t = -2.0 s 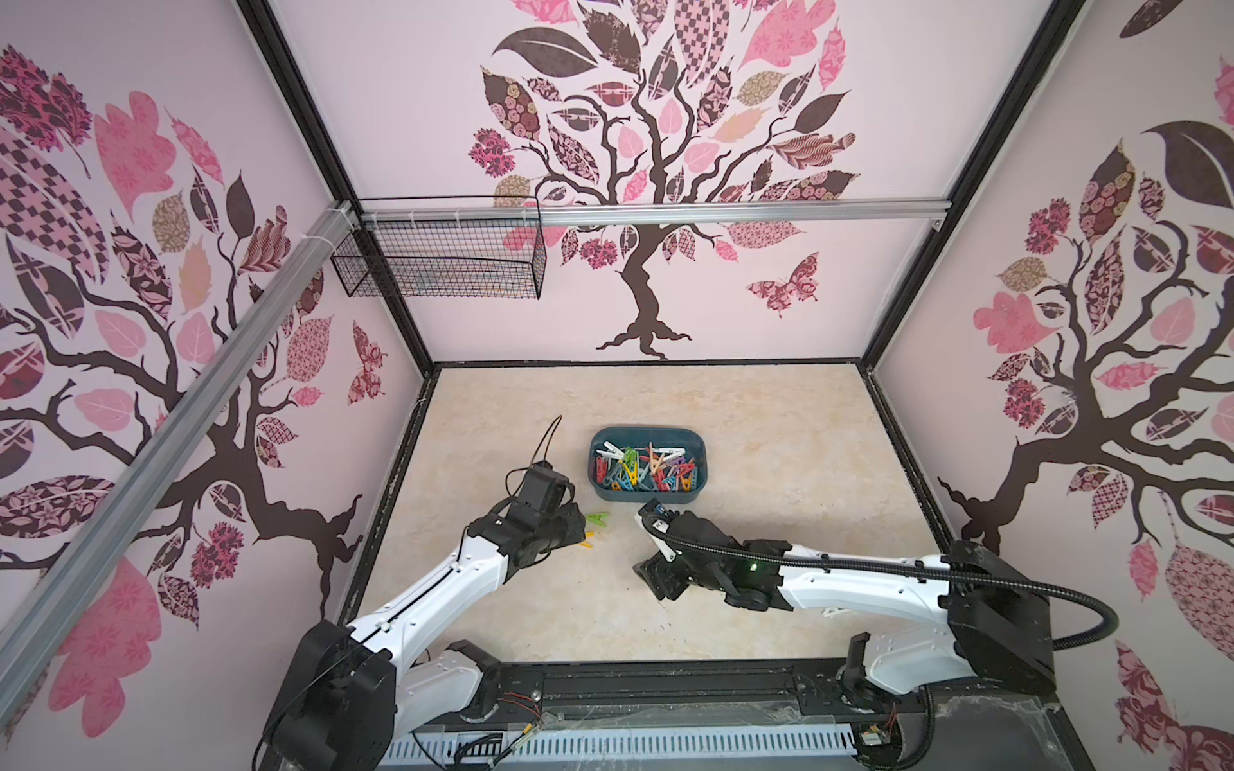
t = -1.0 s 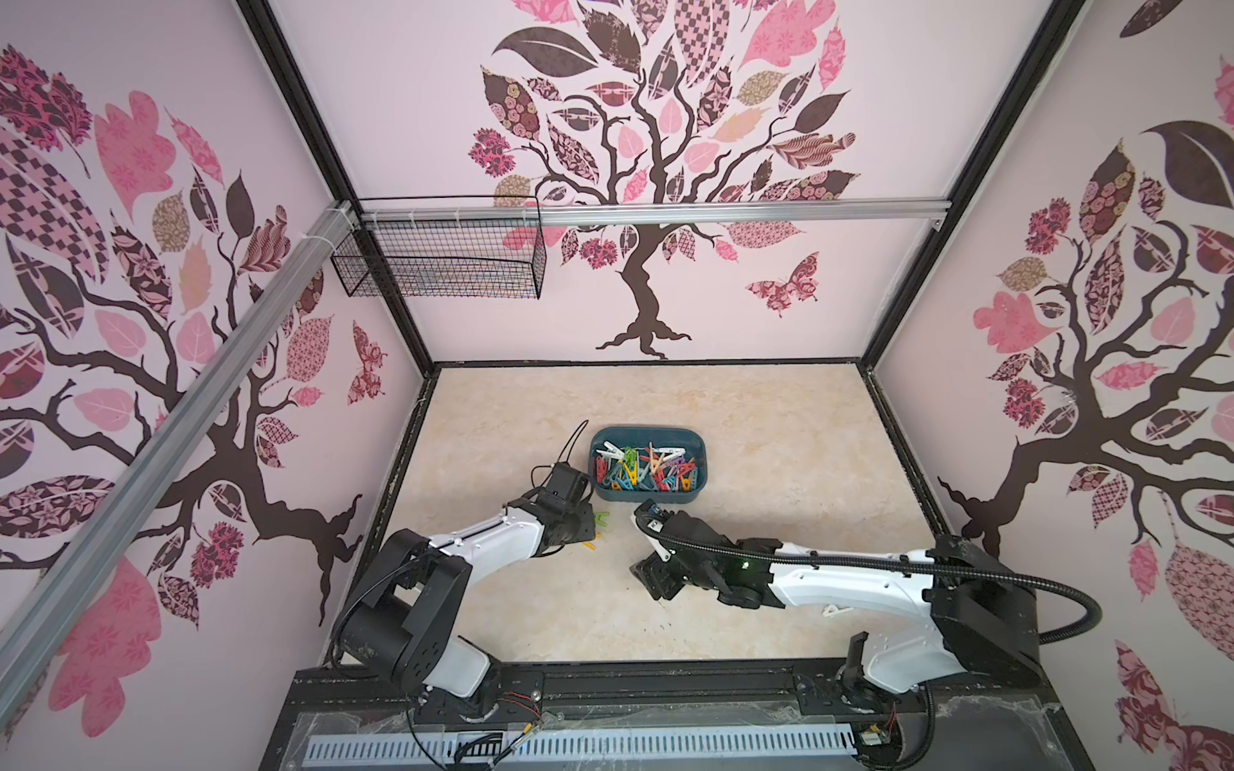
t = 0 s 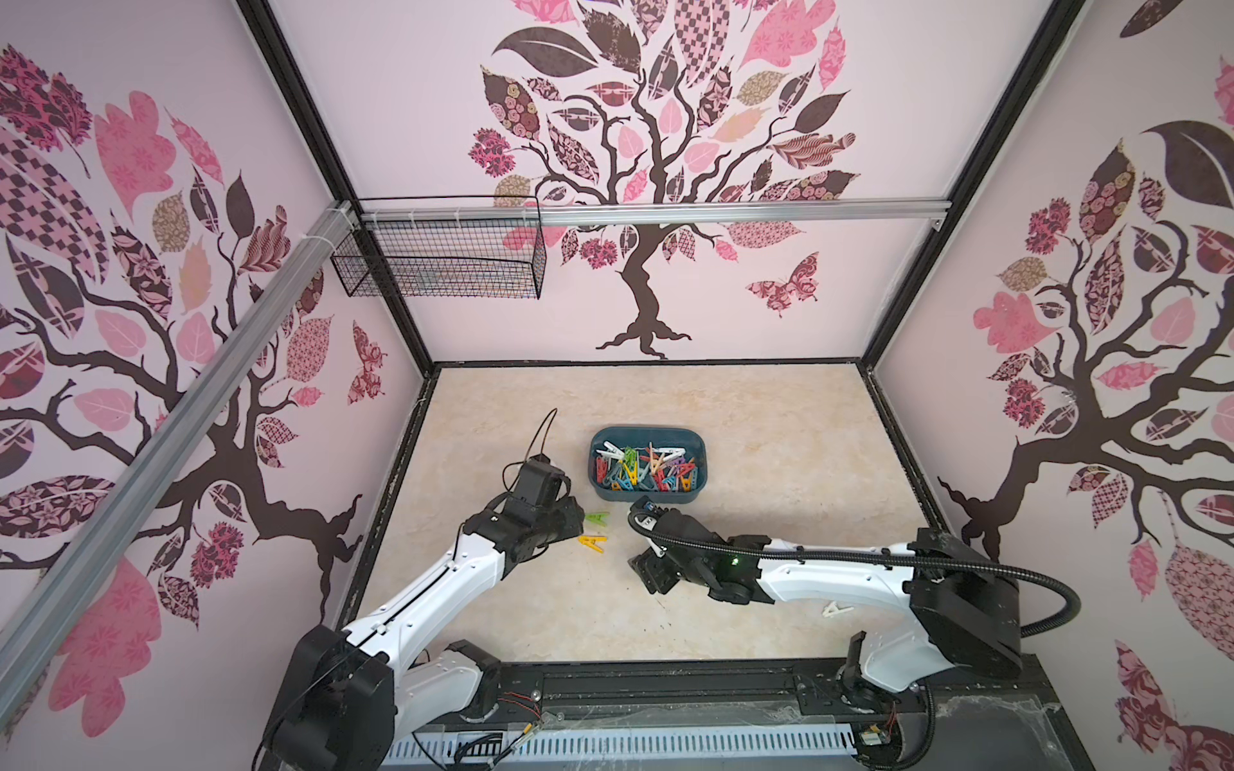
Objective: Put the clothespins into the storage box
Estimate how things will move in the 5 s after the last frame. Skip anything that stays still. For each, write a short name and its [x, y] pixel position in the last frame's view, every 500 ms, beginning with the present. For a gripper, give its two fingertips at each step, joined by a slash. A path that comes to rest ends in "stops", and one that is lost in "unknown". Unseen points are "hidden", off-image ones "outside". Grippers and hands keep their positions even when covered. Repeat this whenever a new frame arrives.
robot's left gripper: [567, 519]/[584, 514] [580, 537]/[599, 538] [580, 533]/[600, 535] [593, 525]/[614, 529] [597, 541]/[616, 543] [586, 546]/[604, 547] [568, 551]/[584, 550] [582, 550]/[590, 549] [579, 559]/[591, 558] [585, 563]/[586, 562] [611, 472]/[612, 472]
robot's right gripper: [629, 559]/[653, 535] [646, 559]/[672, 539] [657, 562]/[683, 544] [658, 561]/[684, 544] [657, 561]/[683, 543] [656, 561]/[681, 543] [631, 574]/[655, 549] [629, 574]/[652, 548] [622, 567]/[645, 542] [625, 563]/[649, 538] [666, 496]/[696, 483]

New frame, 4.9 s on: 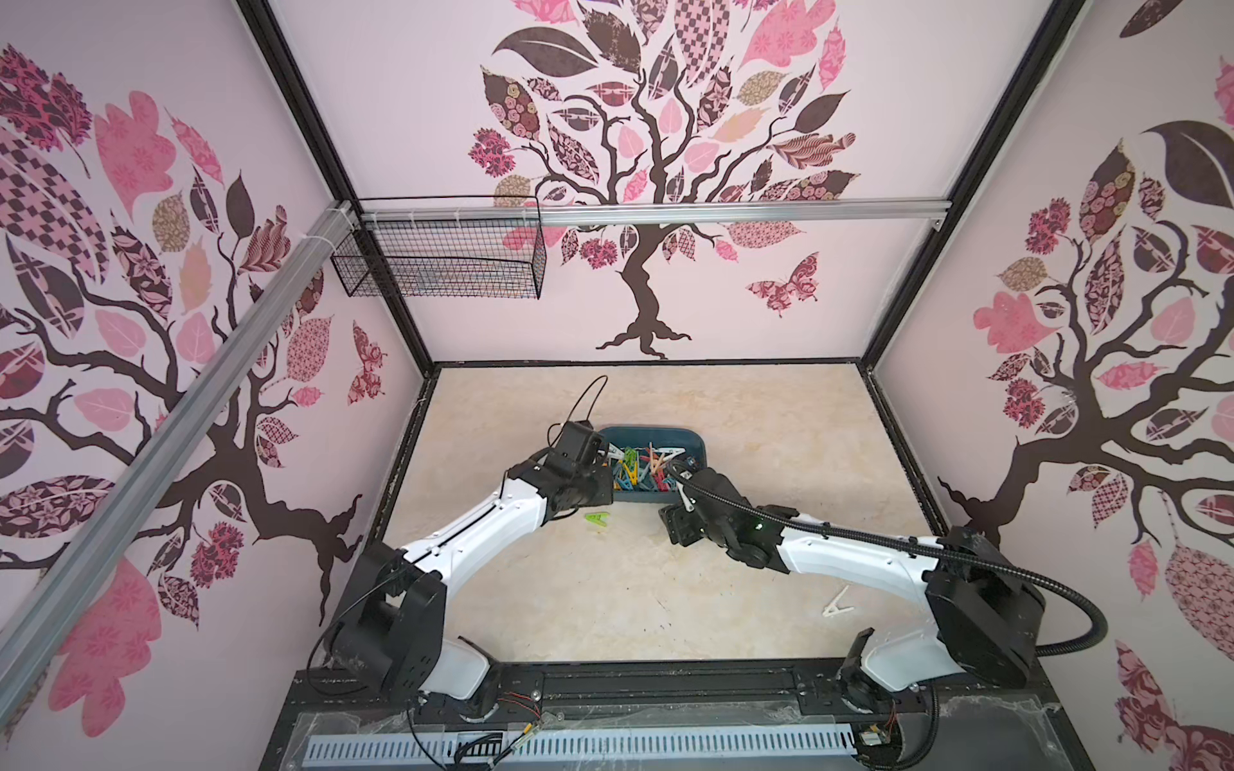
robot's left gripper: [602, 487]/[603, 487] [620, 454]/[630, 455] [577, 466]/[595, 465] [568, 518]/[590, 511] [578, 525]/[600, 523] [586, 519]/[604, 518] [586, 524]/[590, 524] [589, 517]/[590, 517] [625, 457]/[626, 457] [641, 449]/[648, 449] [608, 411]/[629, 413]
robot's right gripper: [659, 510]/[688, 495] [672, 469]/[702, 460] [663, 503]/[691, 488] [650, 541]/[676, 522] [653, 545]/[680, 527] [652, 544]/[679, 526] [648, 547]/[675, 529] [650, 531]/[677, 514] [674, 473]/[705, 460] [688, 462]/[719, 453] [697, 448]/[731, 440]

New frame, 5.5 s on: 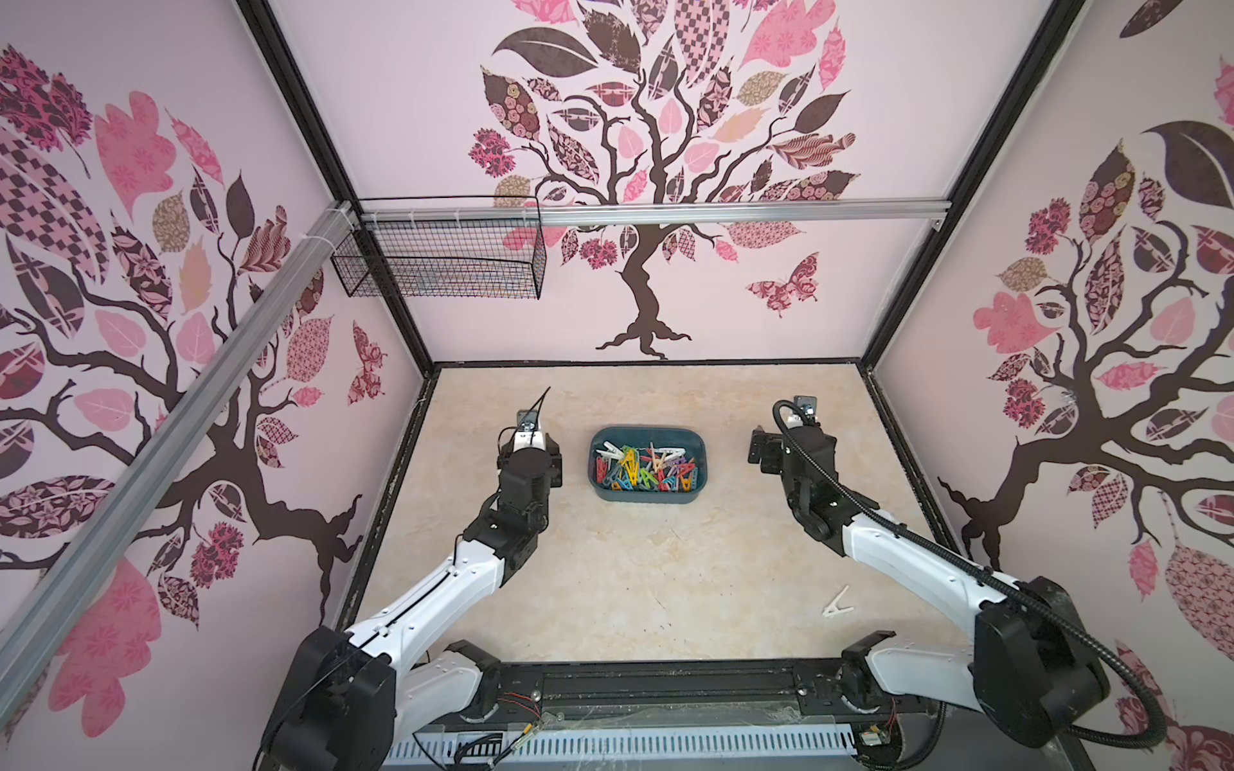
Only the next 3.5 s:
robot's left gripper: [519, 436]/[546, 436] [462, 458]/[488, 450] [466, 470]/[492, 464] [462, 469]/[507, 459] stops
robot's right gripper: [763, 426]/[813, 430] [820, 454]/[870, 469] [801, 457]/[849, 466] stops

